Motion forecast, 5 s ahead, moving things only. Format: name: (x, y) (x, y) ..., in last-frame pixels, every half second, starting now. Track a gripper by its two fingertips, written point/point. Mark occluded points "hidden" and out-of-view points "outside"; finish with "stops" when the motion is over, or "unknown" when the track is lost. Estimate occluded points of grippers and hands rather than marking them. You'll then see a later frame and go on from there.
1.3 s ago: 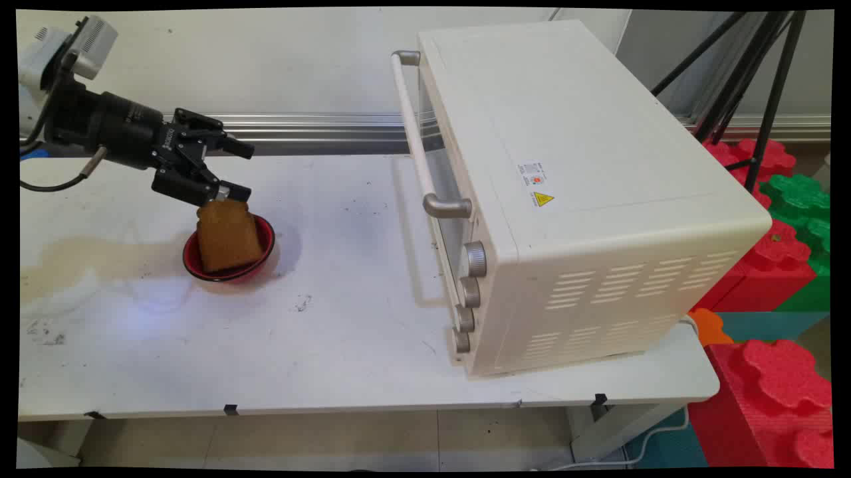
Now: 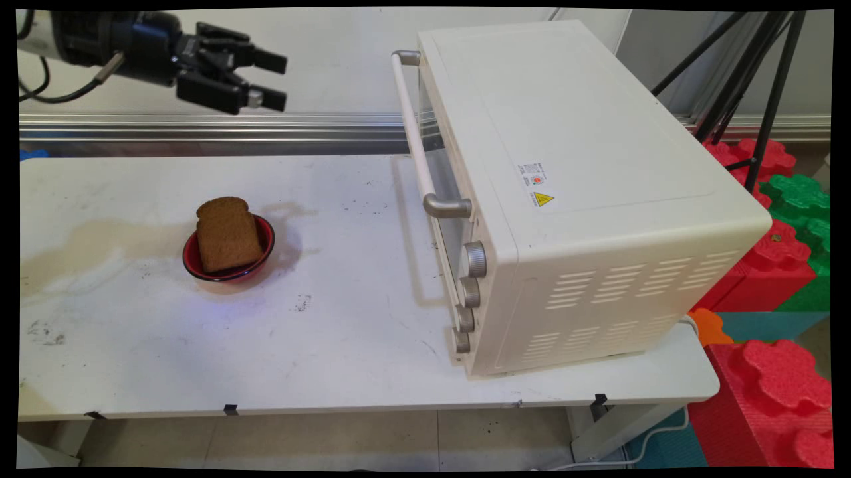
toaster oven door with handle: (437, 179) (437, 179) (437, 179) (437, 179) (437, 179) (437, 179) (437, 179) (430, 181) (414, 186) (398, 194) (383, 201)
black robot gripper: (285, 102)/(286, 65) (330, 101)/(328, 64) (375, 100)/(371, 64) (403, 106)/(399, 79) (428, 113)/(425, 96) (431, 114)/(432, 106) (431, 126)/(433, 119) (421, 134)/(424, 127) (398, 153)/(402, 146) (368, 172)/(372, 165) (339, 191)/(342, 184)

